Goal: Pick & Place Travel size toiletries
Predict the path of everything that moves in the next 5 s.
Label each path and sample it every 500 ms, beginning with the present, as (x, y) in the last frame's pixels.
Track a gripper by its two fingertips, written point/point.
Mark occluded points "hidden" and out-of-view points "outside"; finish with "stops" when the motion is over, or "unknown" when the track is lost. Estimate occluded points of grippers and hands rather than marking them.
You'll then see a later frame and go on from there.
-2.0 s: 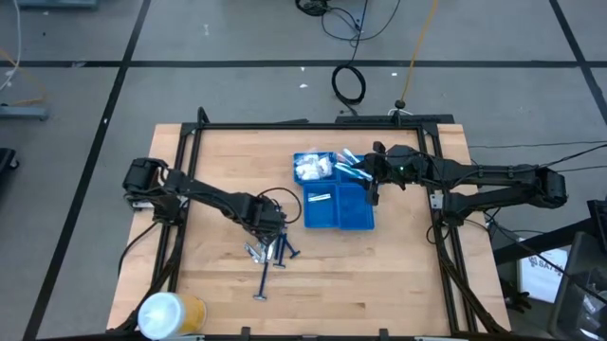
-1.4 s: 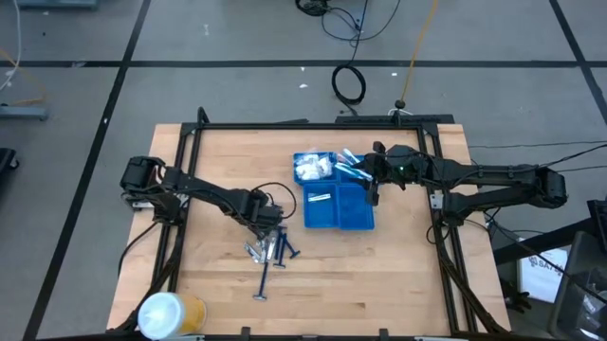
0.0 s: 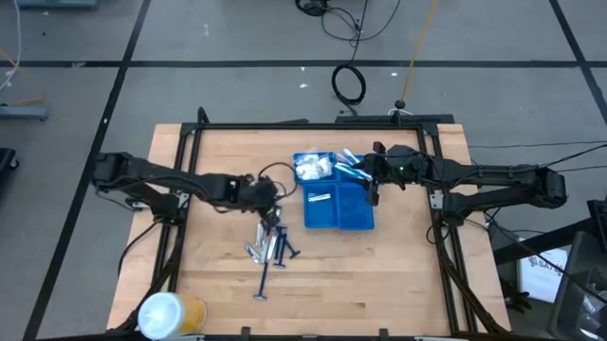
small silver tube: (270, 217) (319, 197) (316, 204) stops
robot's left gripper: (275, 202)/(276, 203) (321, 195)/(321, 197) (320, 205)/(320, 207) (319, 201)/(320, 206) (309, 197)/(313, 208) (259, 232)/(266, 241) (245, 240)/(247, 247) (251, 240)/(250, 249) (252, 223)/(257, 231) (251, 227)/(258, 231) (255, 236)/(263, 239)
robot's right gripper: (348, 177)/(350, 167) (342, 185)/(343, 175) stops

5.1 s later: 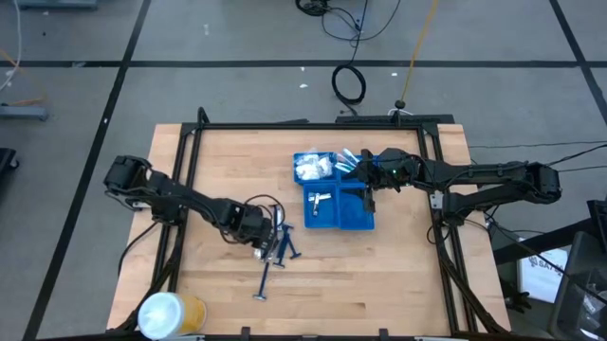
small silver tube: (259, 248) (253, 250) (247, 249) (265, 235) (288, 219) (312, 203) (317, 204) stops
robot's left gripper: (254, 241)/(261, 244) (241, 244)/(248, 248) (237, 244)/(243, 247) (242, 235)/(244, 236) (289, 203)/(290, 205) (317, 201)/(318, 203) (319, 201)/(322, 206) (305, 198)/(310, 209) (259, 227)/(265, 236) (255, 235)/(262, 243) (251, 236)/(257, 244)

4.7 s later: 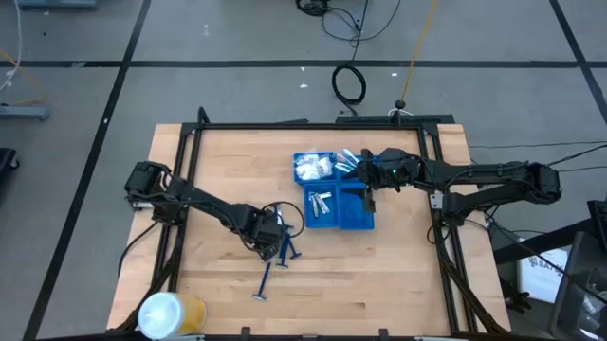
small silver tube: hidden hidden hidden (310, 199) (315, 199) (321, 199) (319, 190) (321, 195) (324, 205) (325, 207) (326, 210)
robot's left gripper: (254, 235)/(260, 244) (252, 237)/(256, 242) (259, 231)/(261, 233) (303, 206)/(304, 209) (312, 202)/(313, 204) (320, 200)/(321, 202) (316, 195)/(317, 197) (318, 199)/(319, 201) (320, 201)/(322, 205) (318, 200)/(322, 209) (275, 221)/(280, 229)

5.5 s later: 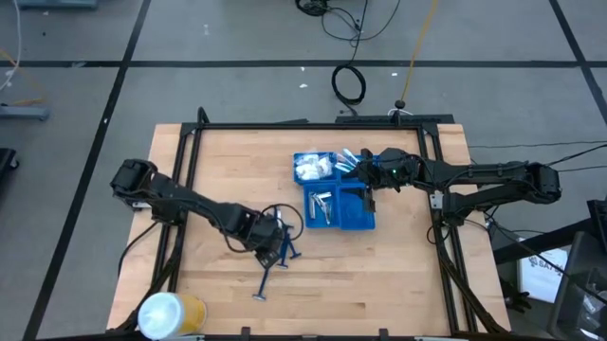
robot's left gripper: (262, 245)/(268, 252) (259, 253)/(266, 259) (249, 246)/(255, 254) (259, 239)/(263, 248) (265, 240)/(268, 250) (263, 243)/(264, 245) (268, 238)/(268, 238) (298, 221)/(298, 221) (319, 203)/(319, 203) (325, 199)/(325, 199) (322, 191)/(326, 201)

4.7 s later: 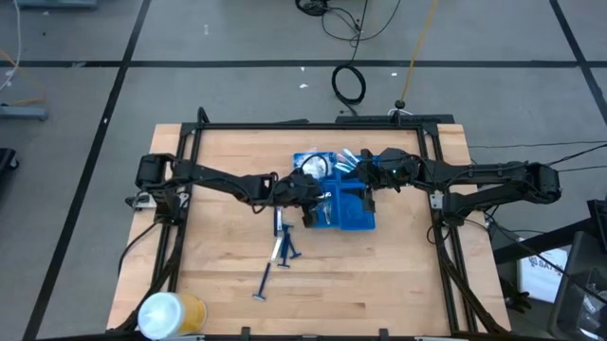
small silver tube: (276, 249) (276, 249) hidden hidden hidden hidden hidden (315, 205) (323, 203) stops
robot's left gripper: (324, 195)/(326, 198) (312, 190)/(316, 202) (274, 227)/(280, 235) (274, 242)/(280, 249) (255, 237)/(262, 243) (256, 242)/(257, 243) (278, 226)/(279, 228) (312, 207)/(313, 209) (322, 204)/(323, 206) (325, 202)/(327, 206) (321, 197)/(327, 209)

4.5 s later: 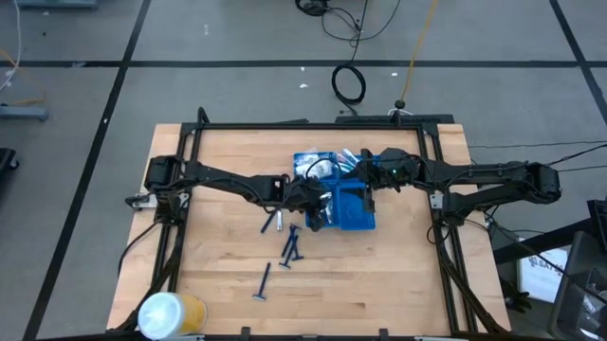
small silver tube: (280, 220) (280, 220) (280, 220) (280, 220) hidden hidden hidden hidden (323, 202) stops
robot's left gripper: (325, 202)/(327, 205) (322, 197)/(328, 209) (279, 209)/(289, 218) (274, 215)/(287, 221) (274, 221)/(286, 227) (279, 221)/(281, 222) (283, 218)/(284, 219) (318, 207)/(319, 209) (320, 205)/(321, 206) (317, 198)/(324, 208) (269, 200)/(280, 210)

